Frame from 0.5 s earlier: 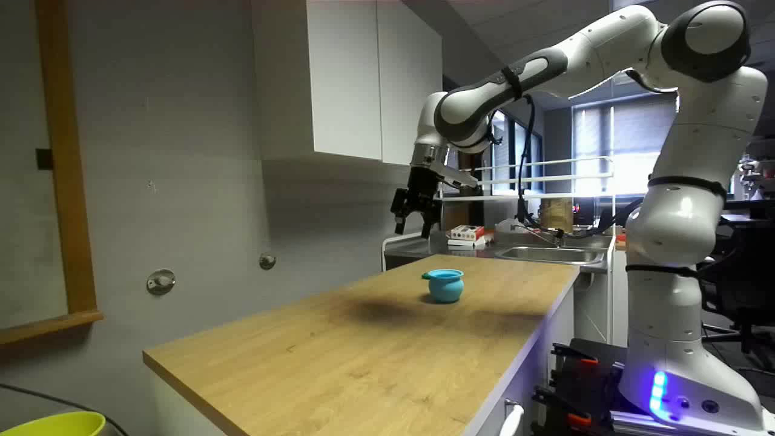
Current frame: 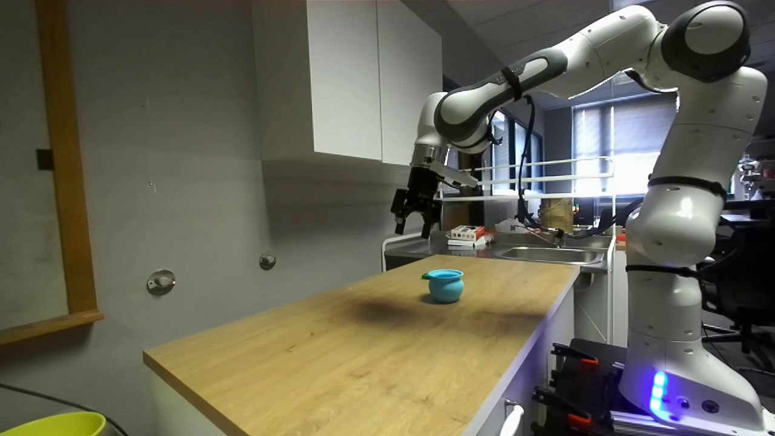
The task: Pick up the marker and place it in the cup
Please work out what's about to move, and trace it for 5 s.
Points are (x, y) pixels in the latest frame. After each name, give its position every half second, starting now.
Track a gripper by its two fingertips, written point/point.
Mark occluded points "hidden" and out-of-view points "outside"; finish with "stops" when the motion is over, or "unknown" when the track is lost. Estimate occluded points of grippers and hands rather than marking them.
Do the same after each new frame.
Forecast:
gripper: (424, 237)/(400, 234) (424, 237)/(400, 234) (424, 237)/(400, 234) (430, 236)/(407, 234) (452, 239)/(430, 238) (467, 249)/(448, 253) (453, 255)/(436, 261) (446, 270)/(432, 278) (451, 277)/(440, 285) (451, 278)/(447, 281) (449, 278)/(446, 280)

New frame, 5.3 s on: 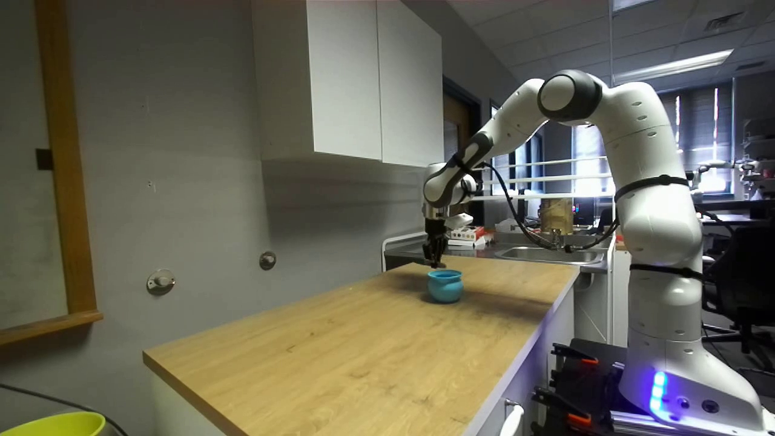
green marker: (435, 264) (425, 242) (420, 221) (425, 218) (428, 221) (433, 229) (431, 240) (433, 245) (436, 250) (438, 257) (441, 267)
gripper: (438, 266)/(435, 267) (422, 237)/(418, 238) (422, 223)/(417, 223) (428, 221)/(423, 221) (432, 229)/(427, 229) (440, 238)/(435, 239) (435, 248)/(430, 249) (441, 253)/(436, 254) (440, 253)/(435, 254) (440, 265)/(435, 267) (437, 266)/(425, 270)

